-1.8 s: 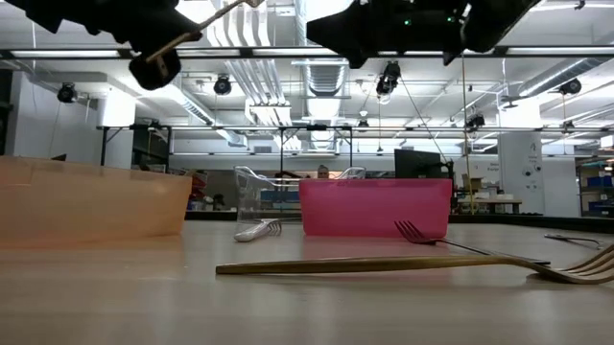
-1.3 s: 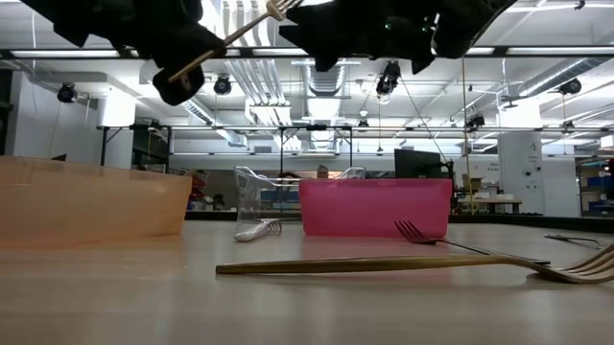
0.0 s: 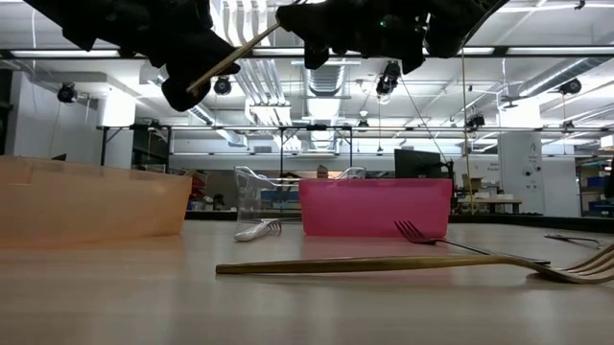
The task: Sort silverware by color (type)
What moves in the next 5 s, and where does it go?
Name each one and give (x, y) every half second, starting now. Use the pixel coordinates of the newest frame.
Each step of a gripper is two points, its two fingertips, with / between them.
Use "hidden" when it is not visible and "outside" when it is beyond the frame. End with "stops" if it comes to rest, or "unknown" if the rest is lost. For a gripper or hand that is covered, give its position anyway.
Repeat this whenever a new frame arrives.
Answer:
gold fork: (248, 46) (260, 77) (272, 108) (279, 126) (279, 125) (279, 125) (278, 122) (276, 118) (232, 109) (159, 96) (104, 91)
robot's left gripper: (237, 69)/(236, 59) (237, 62)/(236, 47) (258, 77)/(263, 72) (290, 94)/(298, 95) (286, 106)/(300, 111) (293, 110)/(301, 113) (297, 110)/(298, 110) (293, 113)/(294, 113) (265, 103)/(265, 103) (207, 101)/(207, 101) (128, 108)/(128, 108)
robot's right gripper: (280, 14)/(279, 14) (287, 56)/(287, 56) (299, 85)/(300, 85) (299, 86)/(300, 86) (299, 86)/(300, 86) (299, 85)/(299, 85) (298, 86)/(301, 88) (303, 80)/(309, 85) (321, 73)/(327, 79) (329, 72)/(335, 78) (330, 74)/(335, 80)

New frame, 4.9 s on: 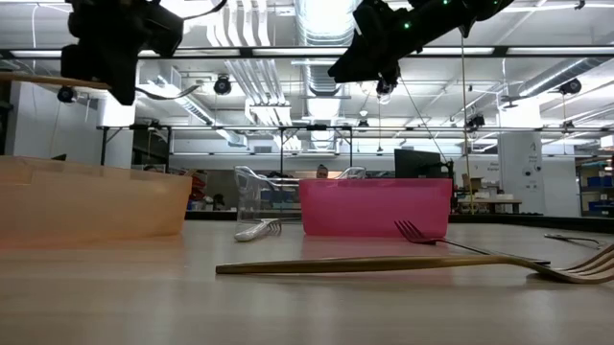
gold fork: (101, 86) (115, 108) (129, 133) (138, 162) (135, 177) stops
robot's left gripper: (129, 105)/(129, 105) (156, 123)/(156, 123) (164, 140)/(164, 140) (157, 173)/(158, 173) (156, 175)/(156, 176) (167, 146)/(167, 146) (191, 120)/(191, 120) (172, 139)/(172, 139) (169, 163)/(168, 163) (166, 181)/(165, 184) (165, 184)/(164, 188)

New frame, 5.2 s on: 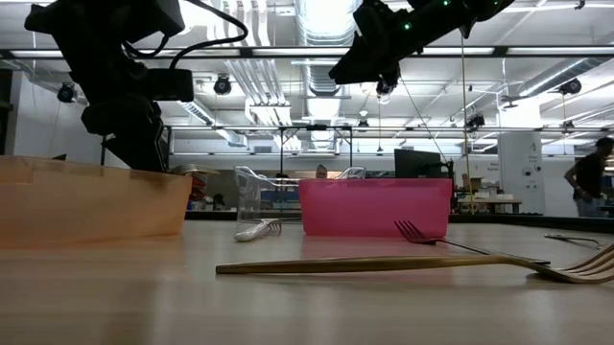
gold fork: (135, 178) (135, 178) (130, 177) (119, 168) (104, 95) (119, 32) (152, 16) (184, 14) (216, 12) (217, 6) (195, 68)
robot's left gripper: (165, 185)/(164, 188) (164, 186)/(164, 187) (164, 182)/(164, 182) (164, 172)/(164, 172) (164, 83)/(164, 83) outside outside outside outside outside (189, 20)/(189, 18)
robot's right gripper: (330, 75)/(336, 81) (330, 75)/(336, 81) (330, 75)/(336, 81) (330, 75)/(336, 81) (303, 76)/(300, 79) (247, 5)/(240, 11) outside outside outside outside (228, 32)/(228, 32)

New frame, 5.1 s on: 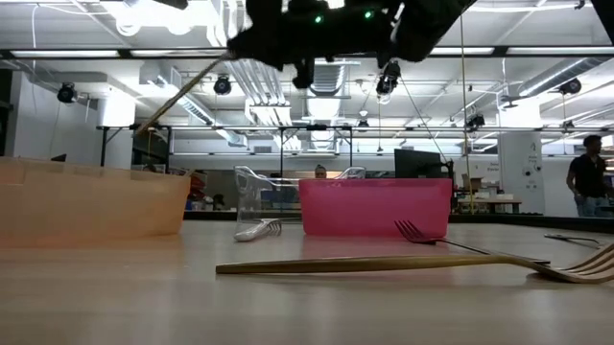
gold fork: (192, 84) (148, 120) (134, 145) (140, 159) (146, 167) (153, 175) (159, 184) stops
robot's left gripper: (186, 10)/(187, 9) (181, 10)/(182, 10) (177, 15)/(178, 14) (178, 15)/(179, 14) (178, 15)/(179, 14) (178, 15)/(179, 14) (178, 15)/(179, 14) (180, 23)/(180, 22) (160, 108)/(159, 106) (150, 153)/(149, 152) (164, 159)/(163, 160)
robot's right gripper: (231, 45)/(231, 45) (200, 80)/(200, 81) (189, 106)/(190, 106) (190, 113)/(191, 114) (184, 115)/(196, 122) (181, 125)/(203, 136) (185, 123)/(208, 134) (222, 92)/(241, 94) (287, 75)/(299, 74) (313, 51)/(321, 49) (332, 47)/(339, 43)

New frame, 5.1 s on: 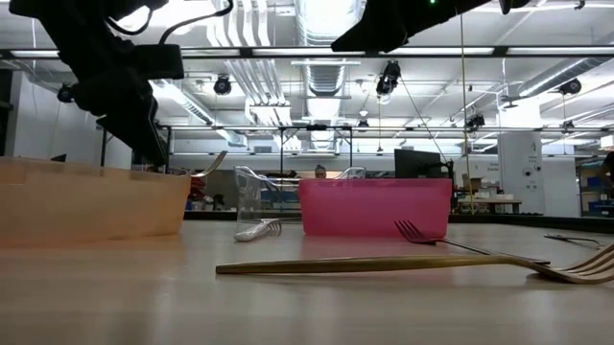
gold fork: (159, 184) (159, 184) (159, 184) (159, 184) (159, 183) (157, 178) (155, 173) (143, 169) (129, 167) (117, 168) (113, 170)
robot's left gripper: (164, 162)/(162, 164) (163, 177)/(162, 180) (169, 174)/(168, 178) (163, 181)/(163, 185) (163, 183)/(163, 185) (162, 184)/(162, 184) (164, 174)/(164, 174) (158, 163)/(158, 163) (131, 166)/(131, 166) (116, 169)/(116, 169) (110, 172)/(110, 172)

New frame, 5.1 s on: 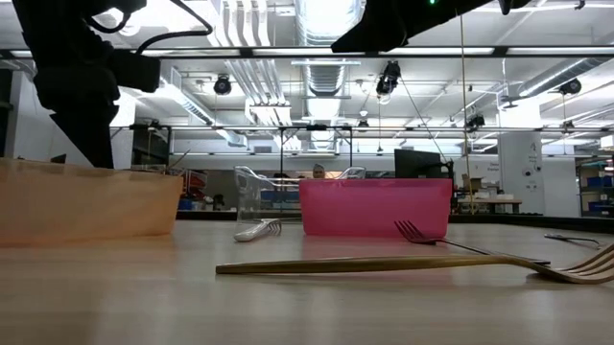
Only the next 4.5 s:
gold fork: (112, 171) (112, 171) (112, 172) (109, 181) stops
robot's left gripper: (109, 174)/(109, 174) (110, 174)/(110, 174) (107, 178)/(107, 178) (107, 181)/(107, 182) (156, 132)/(156, 133) (221, 45)/(221, 45) (238, 6)/(238, 6) (231, 15)/(231, 15) stops
robot's right gripper: (333, 49)/(340, 47) (333, 49)/(340, 47) (333, 49)/(340, 47) (333, 49)/(340, 47) (332, 46)/(342, 51) (322, 56)/(331, 80) (350, 109)/(370, 125) (415, 168)/(443, 178) (433, 235)/(460, 233) (441, 256)/(452, 253)

